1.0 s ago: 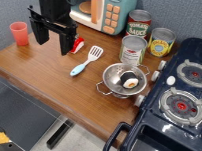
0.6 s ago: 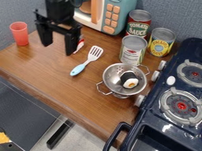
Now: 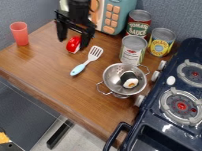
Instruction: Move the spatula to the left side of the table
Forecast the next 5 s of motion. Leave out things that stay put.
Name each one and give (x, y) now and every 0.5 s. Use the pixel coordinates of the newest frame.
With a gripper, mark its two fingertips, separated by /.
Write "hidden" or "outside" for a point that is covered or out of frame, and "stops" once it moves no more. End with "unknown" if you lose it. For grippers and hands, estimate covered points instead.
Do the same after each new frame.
white spatula with blue handle: (87, 60) (87, 60) (87, 60) (87, 60) (88, 61) (87, 59) (85, 54) (84, 49) (78, 44) (67, 40) (55, 36)
red and white toy sushi: (75, 45) (75, 45) (75, 45) hidden hidden hidden hidden hidden (73, 44) (66, 42) (59, 40)
black robot gripper: (61, 41)/(82, 49) (62, 56)/(82, 67) (59, 59)/(79, 69) (60, 64)/(79, 74) (59, 67)/(79, 75) (60, 67)/(78, 76) (61, 64)/(76, 71) (62, 61)/(73, 66) (61, 59)/(70, 62) (54, 57)/(65, 60) (48, 55)/(59, 57)

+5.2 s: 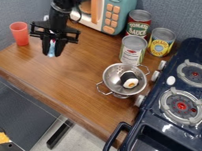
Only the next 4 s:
white spatula with blue handle: (50, 35) (65, 43) (59, 42) (45, 37) (53, 43) (61, 48) (63, 51) (58, 51) (58, 51)
red and white toy sushi: (57, 39) (56, 38) (49, 38) (38, 37) stops
black robot gripper: (46, 55)/(57, 56) (50, 57)/(60, 58) (46, 56)/(56, 56) (38, 54)/(50, 54) (42, 57)/(53, 59) (46, 60)/(56, 63) (44, 61)/(55, 66) (36, 58)/(53, 64) (38, 51)/(58, 58)

